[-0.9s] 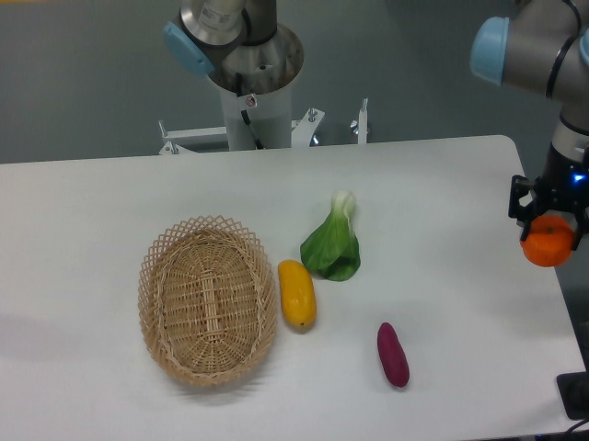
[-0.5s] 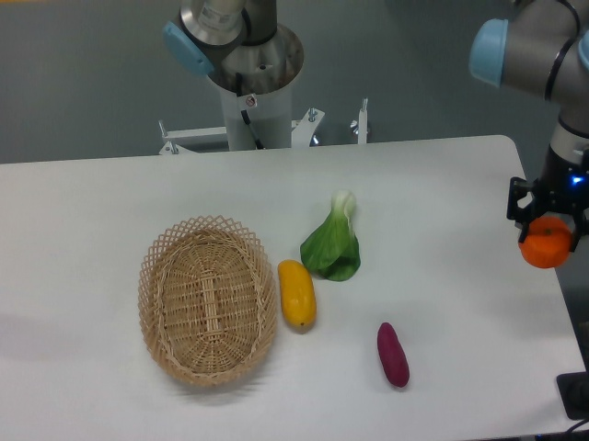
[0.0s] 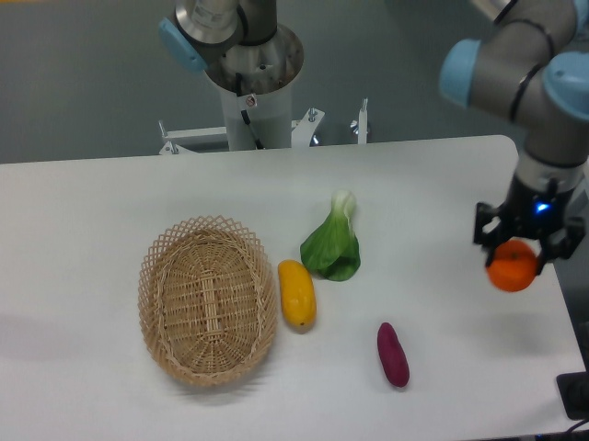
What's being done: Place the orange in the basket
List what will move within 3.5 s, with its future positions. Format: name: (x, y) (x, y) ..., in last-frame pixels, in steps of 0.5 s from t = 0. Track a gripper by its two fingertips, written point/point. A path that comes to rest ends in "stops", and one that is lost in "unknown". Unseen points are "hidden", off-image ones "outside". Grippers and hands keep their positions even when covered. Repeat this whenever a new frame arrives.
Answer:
orange: (513, 266) (405, 296) (293, 303) (238, 310) (207, 313) (209, 313) (207, 318) (207, 318)
gripper: (541, 265)/(497, 257) (434, 298)/(393, 294) (307, 303)/(269, 299) (233, 309)/(196, 304) (224, 314)/(188, 308) (226, 318)/(189, 312) (238, 317)/(187, 309) (254, 329)/(200, 322)

